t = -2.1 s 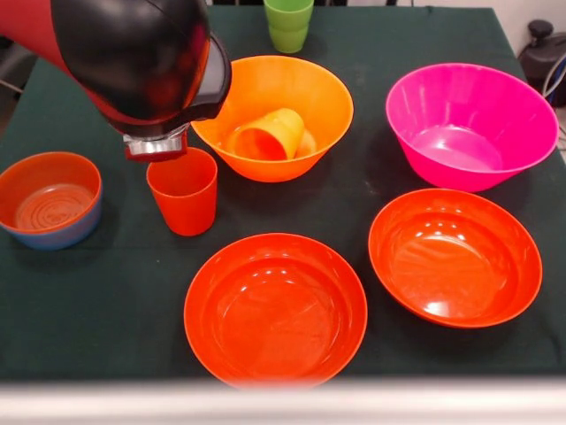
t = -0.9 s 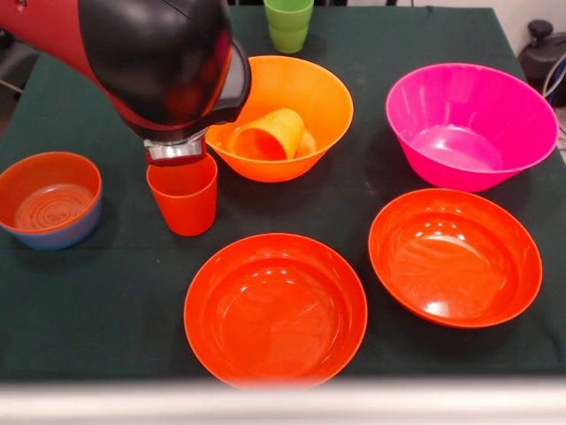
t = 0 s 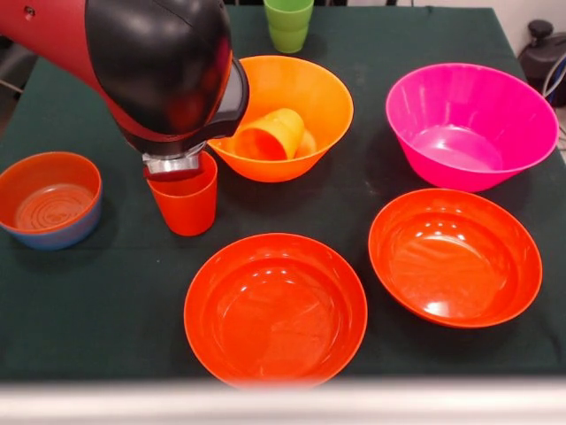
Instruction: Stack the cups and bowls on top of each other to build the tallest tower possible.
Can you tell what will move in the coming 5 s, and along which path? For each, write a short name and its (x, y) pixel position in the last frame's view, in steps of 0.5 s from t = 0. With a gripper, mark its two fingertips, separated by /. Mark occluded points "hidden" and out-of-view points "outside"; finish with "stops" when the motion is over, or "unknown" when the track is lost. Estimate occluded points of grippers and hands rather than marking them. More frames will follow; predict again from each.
red cup: (182, 191) (182, 191) (182, 191) (182, 191) (182, 191) (182, 191) (180, 191) (171, 188) (162, 185) (146, 169) (126, 124)
gripper: (169, 154)/(169, 154) (166, 158)/(166, 158) (167, 169)/(163, 145) (166, 174)/(162, 138) (165, 173)/(160, 137) (167, 175)/(163, 139) (172, 179)/(167, 145) (164, 162)/(163, 155) (154, 162)/(153, 156) (145, 151)/(145, 147) (122, 96)/(122, 96)

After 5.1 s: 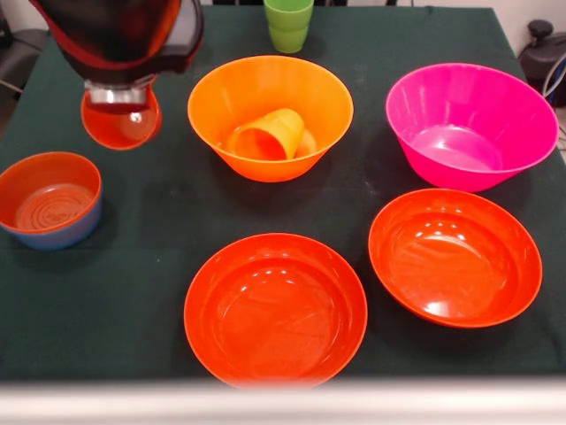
red cup: (122, 114) (112, 74) (131, 7) (140, 0) (148, 0) (150, 0) (145, 0) (141, 0) (142, 0) (148, 0) (153, 0)
gripper: (117, 85)/(117, 85) (109, 43)/(109, 43) outside outside outside outside outside outside outside outside outside

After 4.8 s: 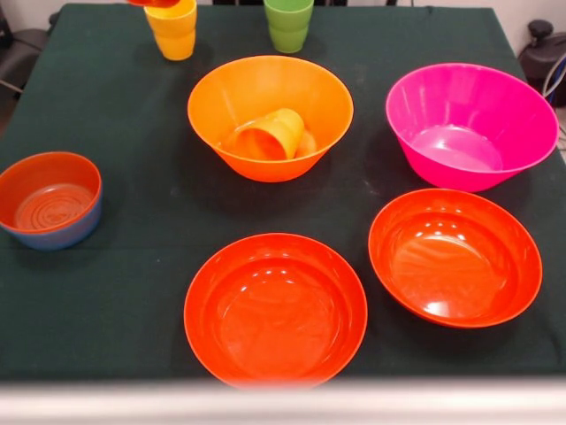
red cup: (153, 0) (154, 0) (152, 0) (146, 0) (145, 0) (146, 0) (143, 0) (142, 0) (137, 0) (132, 0) (131, 0)

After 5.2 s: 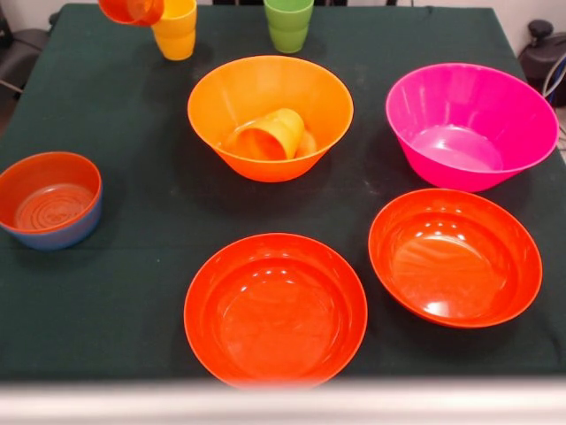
red cup: (131, 0) (131, 0) (138, 0) (152, 0) (154, 0) (155, 0) (155, 0) (159, 0) stops

